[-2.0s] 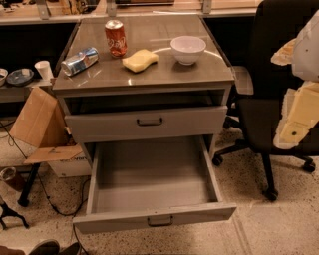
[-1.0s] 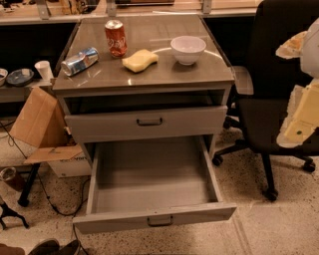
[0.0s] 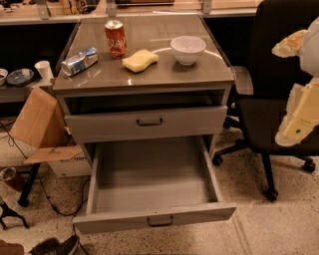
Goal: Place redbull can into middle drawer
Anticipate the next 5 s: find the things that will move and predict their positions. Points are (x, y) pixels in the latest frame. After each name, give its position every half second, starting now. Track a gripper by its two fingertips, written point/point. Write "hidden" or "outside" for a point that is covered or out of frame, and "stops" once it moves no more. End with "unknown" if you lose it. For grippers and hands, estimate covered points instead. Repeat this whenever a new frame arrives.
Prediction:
robot gripper with yellow fingers: (280, 141)/(274, 51) (277, 139)/(265, 48) (276, 136)/(262, 42) (273, 134)/(260, 41) (262, 126)/(253, 37) (231, 113)/(233, 41) (200, 101)/(211, 38) (172, 86)/(195, 31) (155, 77)/(182, 27) (151, 76)/(180, 28) (140, 75)/(172, 29)

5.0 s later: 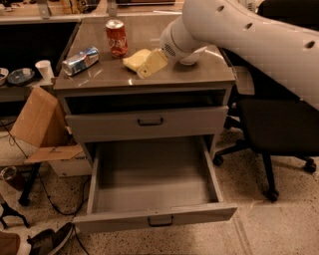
robot gripper with yellow fingers: (140, 75)/(172, 29) (115, 71)/(154, 26) (93, 62)/(138, 24) (80, 54)/(129, 24) (80, 54)/(129, 24) (69, 55)/(121, 29) (47, 55)/(104, 38) (46, 54)/(103, 39) (45, 51)/(102, 40) (47, 53)/(103, 42) (49, 54)/(104, 45)

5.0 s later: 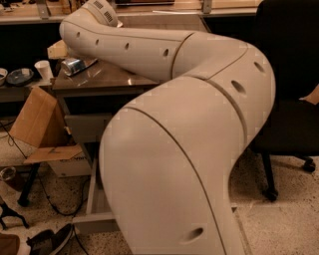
blue and silver Red Bull can: (80, 61) (80, 61) (80, 61) (80, 61) (80, 61) (80, 61) (81, 59) (83, 57) (84, 56) (88, 56) (97, 58)
robot gripper with yellow fingers: (49, 54)/(104, 45) (49, 54)/(103, 45) (49, 55)/(103, 46) (50, 55)/(103, 47) (53, 56)/(106, 51) (60, 59)/(100, 55) (68, 61)/(92, 60) (73, 60)/(92, 59) (74, 59)/(94, 57) (78, 59)/(99, 56) (87, 59)/(107, 57)

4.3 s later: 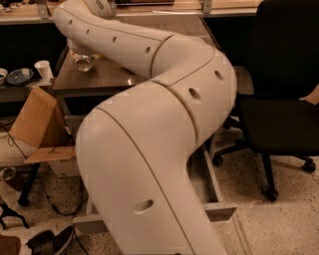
blue and silver Red Bull can: (85, 55) (94, 57) (103, 59) (115, 63) (129, 79) (134, 94) (125, 109) (123, 109) (123, 113) (128, 127) (134, 142)
robot gripper with yellow fingers: (75, 58)/(96, 56) (84, 59)/(104, 57) (93, 60)/(113, 57) (104, 64)/(124, 61) (119, 81)/(136, 74) (126, 97)/(139, 89) (120, 113)/(129, 105) (118, 112)/(127, 104) (118, 117)/(127, 108) (124, 130)/(132, 122) (130, 146)/(137, 138)

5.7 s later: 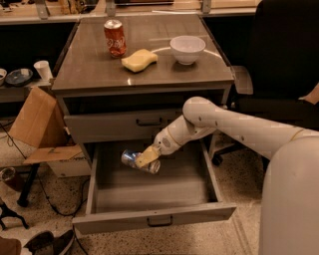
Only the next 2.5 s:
blue and silver Red Bull can: (141, 162) (142, 174) (143, 181) (145, 185) (144, 187) (146, 194)
robot gripper with yellow fingers: (138, 165)/(144, 157) (139, 177)/(145, 170) (141, 184)/(146, 177) (143, 188)/(148, 181) (142, 189)/(148, 182) (143, 190)/(151, 176)

